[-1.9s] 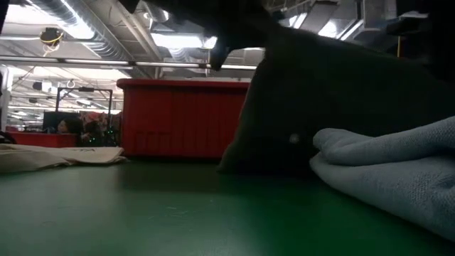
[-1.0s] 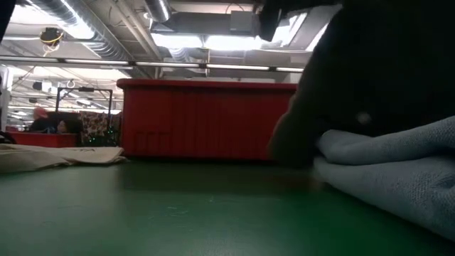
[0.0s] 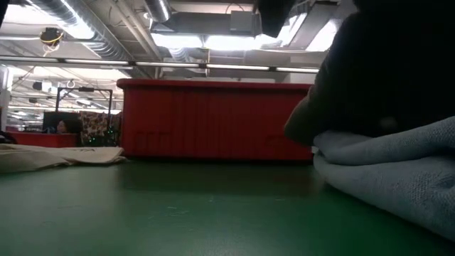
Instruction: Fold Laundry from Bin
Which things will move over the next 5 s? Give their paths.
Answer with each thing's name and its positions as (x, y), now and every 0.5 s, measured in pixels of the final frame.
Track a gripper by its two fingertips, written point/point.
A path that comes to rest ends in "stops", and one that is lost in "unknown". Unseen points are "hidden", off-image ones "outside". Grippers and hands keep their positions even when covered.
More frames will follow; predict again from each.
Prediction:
folded dark green garment: (398, 80) (398, 80) (395, 94) (395, 94) (395, 94) (395, 94) (395, 94) (395, 95) stops
left gripper: (371, 6)/(368, 13) (365, 4)/(361, 12) outside outside (345, 5)/(327, 32) (325, 41)/(310, 63) (322, 69)/(308, 87) (332, 88)/(312, 106) (332, 103)/(311, 121) (329, 107)/(315, 122) (327, 111)/(318, 122)

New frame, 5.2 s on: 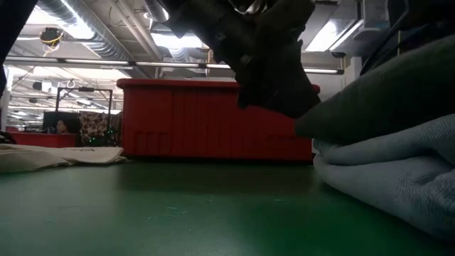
folded dark green garment: (397, 98) (397, 98) (397, 98) (397, 102) (397, 103) (396, 102) (395, 101) (395, 101) (394, 107) (392, 121) (391, 123)
left gripper: (326, 113)/(320, 122) (340, 61)/(330, 75) (366, 63)/(355, 74) (354, 105)/(346, 113) (333, 134)/(327, 141) (341, 99)/(335, 104) (358, 46)/(350, 50) outside outside (405, 105)/(395, 110) (417, 83)/(406, 88)

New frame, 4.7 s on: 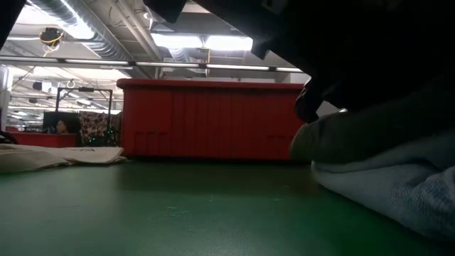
folded dark green garment: (391, 127) (391, 120) (391, 116) stops
left gripper: (405, 105)/(395, 110) (425, 68)/(414, 74) (441, 26)/(429, 33) (423, 51)/(412, 57) (409, 87)/(398, 90) outside outside outside (222, 24)/(212, 23) (215, 78)/(203, 78) (211, 108)/(195, 108)
right gripper: outside outside outside outside outside outside outside outside (307, 34)/(316, 35) (308, 61)/(318, 64) (305, 71)/(315, 74)

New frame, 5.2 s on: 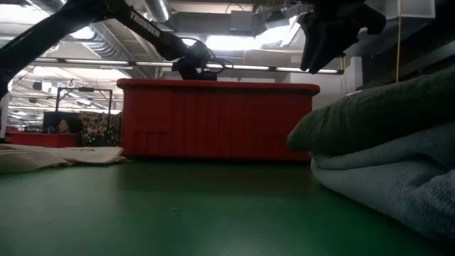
dark denim jeans: hidden hidden hidden hidden (200, 80) (193, 60) (190, 47) (186, 44) (183, 65) (165, 122) (164, 123)
left gripper: (210, 114)/(192, 114) (201, 117)/(193, 117) (200, 112)/(196, 112) (206, 78)/(202, 79) (206, 21)/(201, 23) outside outside outside outside outside outside
right gripper: (303, 70)/(313, 73) (303, 70)/(313, 73) (303, 70)/(313, 73) (303, 70)/(313, 73) (301, 69)/(310, 72) (297, 67)/(306, 70) (297, 67)/(306, 70) (299, 68)/(308, 71) (291, 49)/(299, 51) (287, 41)/(295, 41) (287, 41)/(295, 41)

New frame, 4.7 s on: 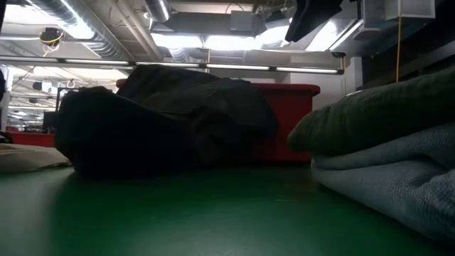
dark denim jeans: (164, 123) (164, 123) (164, 123) (164, 123) (166, 121) (170, 118) (177, 113) (191, 103) (191, 103) (191, 102) (193, 100)
left gripper: outside (171, 23)/(158, 21) (159, 35)/(150, 37) (146, 63)/(140, 66) (154, 64)/(148, 66) (171, 49)/(165, 51) (189, 31)/(184, 34) (212, 6)/(206, 9) (213, 5)/(207, 8) (213, 3)/(206, 7) (213, 0)/(203, 4)
right gripper: (287, 41)/(295, 41) (287, 41)/(295, 41) (287, 41)/(295, 41) (287, 41)/(295, 41) (278, 33)/(287, 36) (265, 22)/(274, 27) (250, 13)/(260, 20) (231, 7)/(243, 14) (229, 7)/(239, 13) (227, 6)/(235, 10) (229, 1)/(234, 4)

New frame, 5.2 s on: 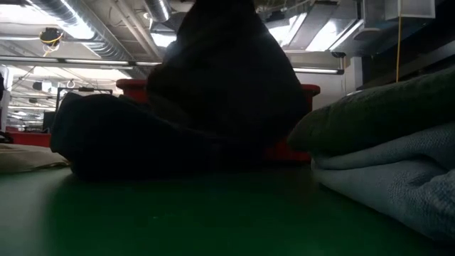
dark denim jeans: (194, 100) (215, 104) (245, 108) (245, 108) (245, 108) (245, 108) (245, 108) (245, 108) (245, 108) (245, 108) (240, 102)
left gripper: outside (229, 1)/(220, 6) (227, 7)/(220, 18) (214, 60)/(205, 68) (215, 83)/(201, 88) (215, 92)/(202, 96) (215, 91)/(204, 95) (215, 92)/(205, 95) (216, 93)/(208, 96) (216, 95)/(211, 98) (215, 61)/(210, 64)
right gripper: (231, 0)/(236, 2) outside (352, 14)/(358, 18) (352, 14)/(358, 18) (352, 14)/(358, 18) (350, 15)/(355, 19) (348, 16)/(354, 19) (348, 16)/(354, 19) (348, 16)/(354, 19) (348, 16)/(353, 19) (340, 16)/(346, 19)

